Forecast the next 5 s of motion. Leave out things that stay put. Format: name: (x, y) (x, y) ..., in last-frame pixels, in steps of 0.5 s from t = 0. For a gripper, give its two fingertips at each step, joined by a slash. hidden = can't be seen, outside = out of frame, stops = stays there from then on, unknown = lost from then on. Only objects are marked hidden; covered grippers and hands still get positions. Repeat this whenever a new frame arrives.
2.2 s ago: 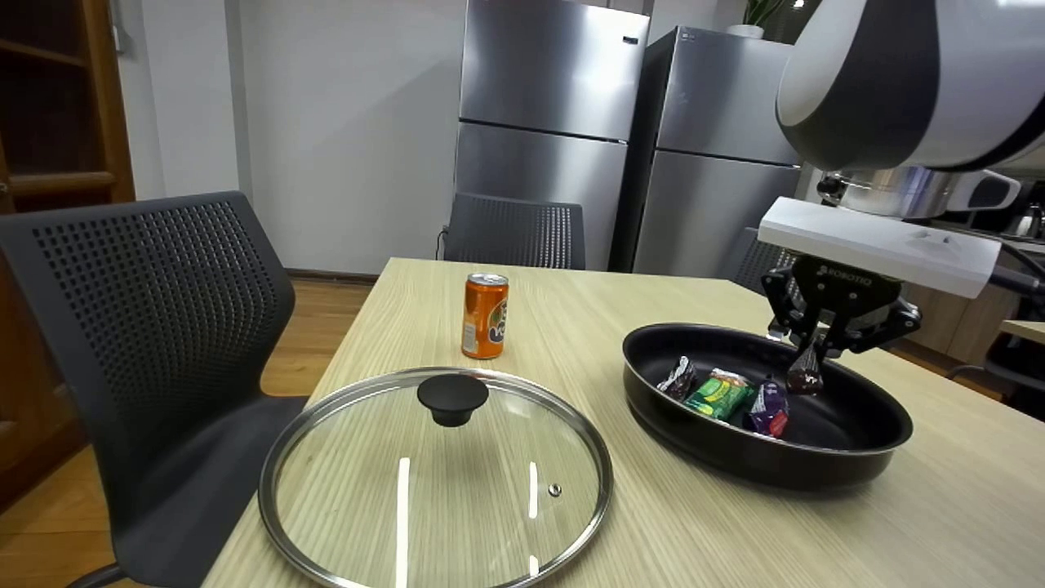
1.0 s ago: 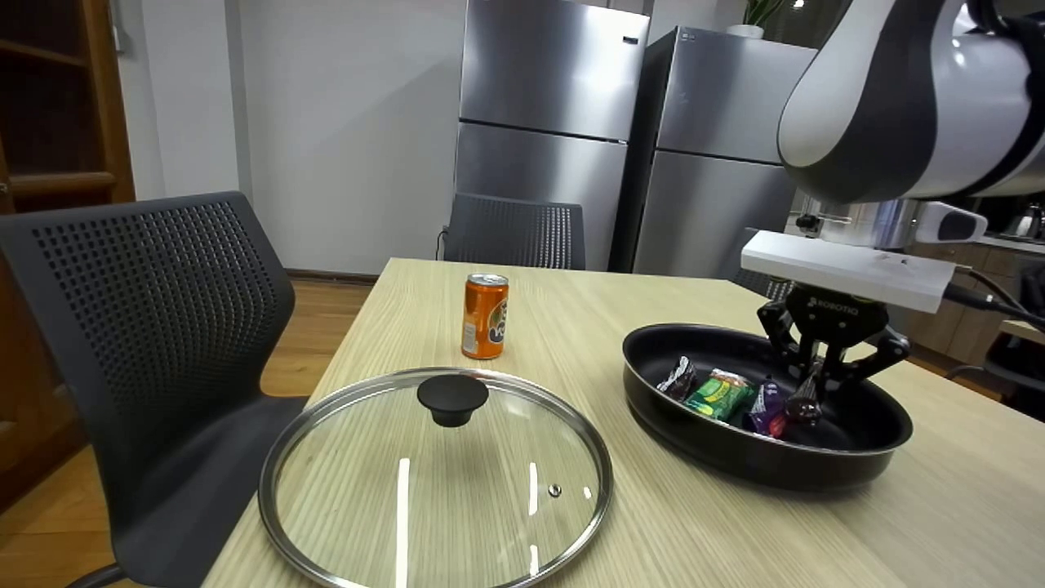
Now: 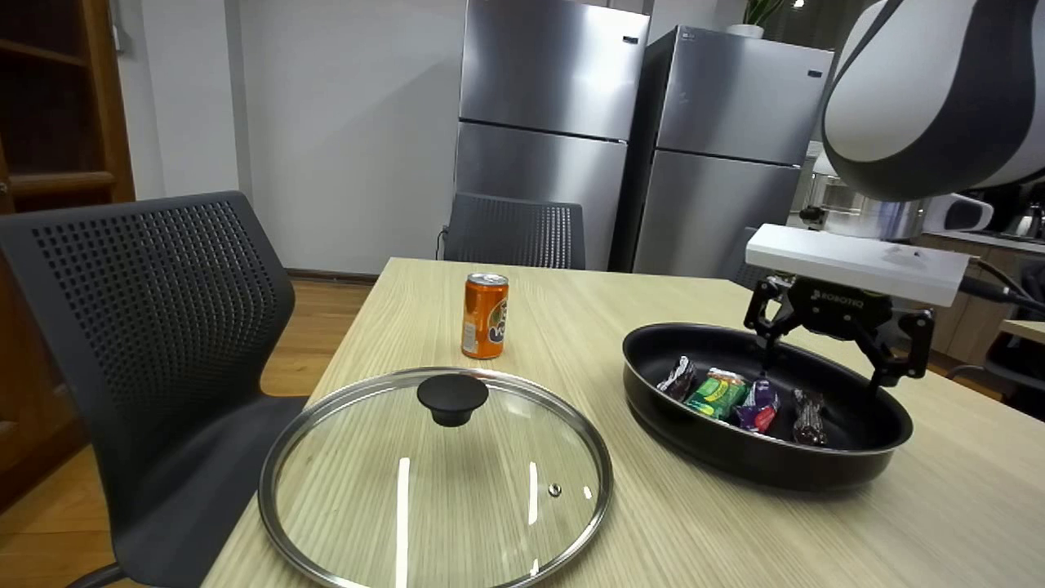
gripper: (865, 399)/(771, 369) (855, 368)/(762, 341) (811, 355)/(714, 329) (768, 348)/(668, 322) (748, 345)/(643, 320) (749, 347)/(643, 323) (749, 347)/(643, 323) (732, 324)/(630, 304) (681, 301)/(582, 282) (633, 297)/(531, 281) (593, 303)/(486, 288)

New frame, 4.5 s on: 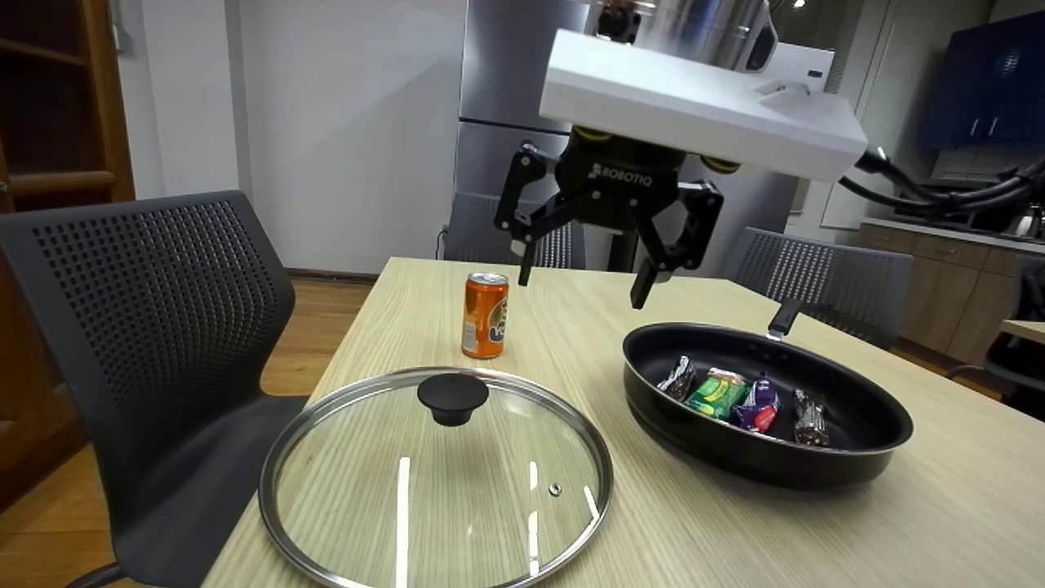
glass lid with black knob: (436, 479) (436, 479) (436, 479) (436, 479) (436, 479) (436, 479) (436, 479) (436, 479) (431, 465) (426, 450) (423, 398)
gripper: (630, 297)/(527, 281) (591, 304)/(484, 289) (557, 325)/(451, 316) (532, 347)/(429, 347) (513, 360)/(408, 365) (511, 376)/(407, 384) (506, 388)/(402, 399) (492, 397)/(407, 406) (484, 399)/(414, 407) (478, 381)/(409, 388) (473, 320)/(405, 325)

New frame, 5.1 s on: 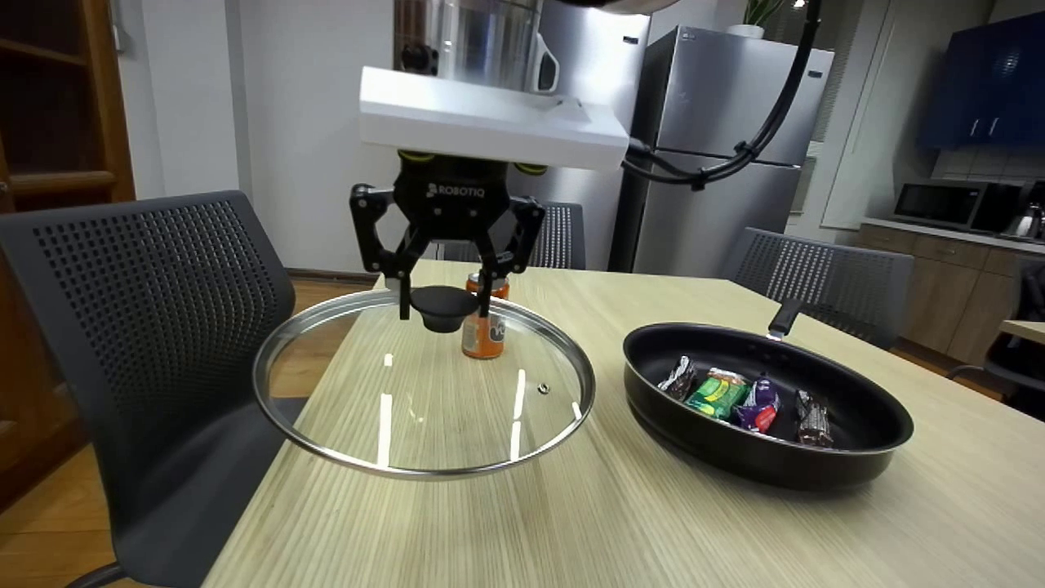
glass lid with black knob: (423, 382) (449, 358) (475, 334) (503, 312) (554, 310) (604, 309) (661, 316) (716, 327) (764, 335) (800, 340) (820, 356)
gripper: (475, 311)/(407, 315) (482, 289)/(413, 294) (501, 260)/(431, 263) (546, 242)/(479, 243) (588, 238)/(523, 237) (638, 244)/(573, 241) (694, 254)/(628, 250) (741, 266)/(674, 260) (789, 276)/(721, 269) (824, 281)/(755, 273) (843, 303)/(773, 293)

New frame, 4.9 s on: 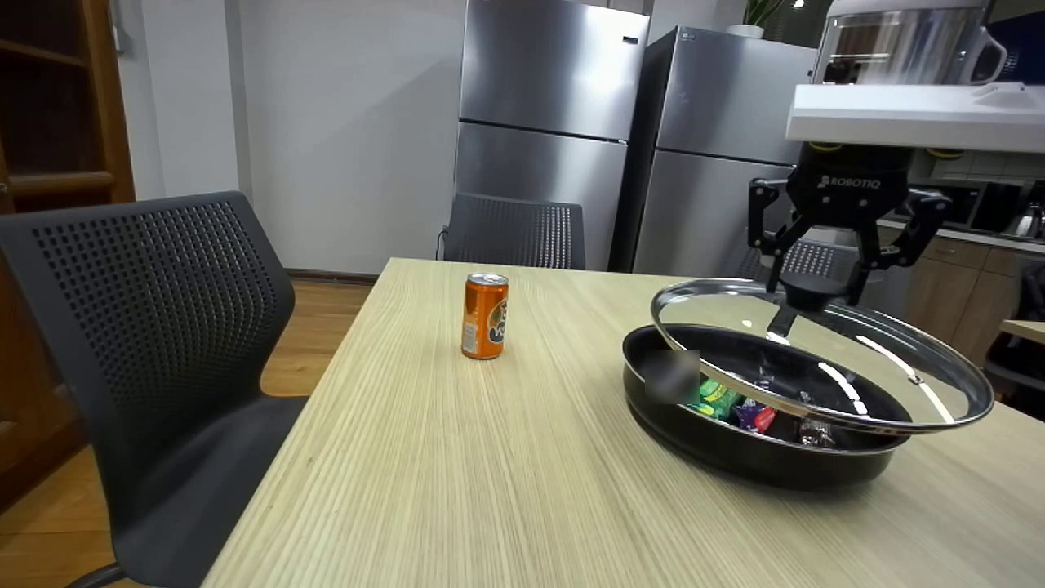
glass lid with black knob: (821, 354) (811, 365) (800, 372) (787, 369) (780, 371) (777, 373) (773, 375) (769, 377) stops
gripper: (842, 298)/(773, 289) (835, 319)/(766, 309) (822, 318)/(755, 308) (810, 318)/(745, 306) (804, 323)/(741, 310) (801, 326)/(739, 314) (798, 331)/(738, 319) (792, 334)/(732, 322) (787, 334)/(728, 322) (795, 321)/(711, 304) (796, 275)/(710, 257)

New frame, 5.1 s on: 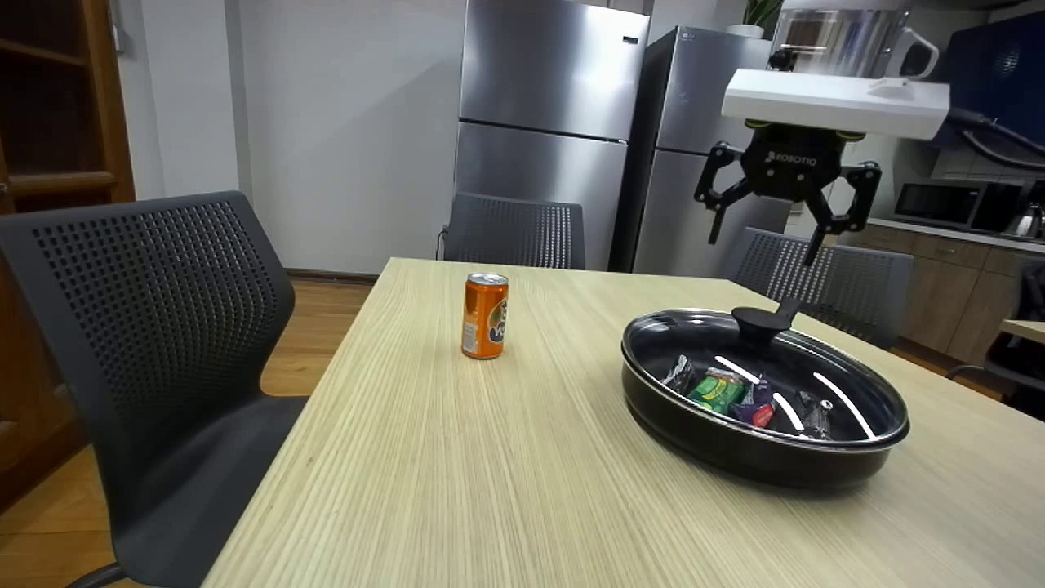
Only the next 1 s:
gripper: (801, 261)/(714, 243) (831, 207)/(738, 189) (859, 158)/(757, 137)

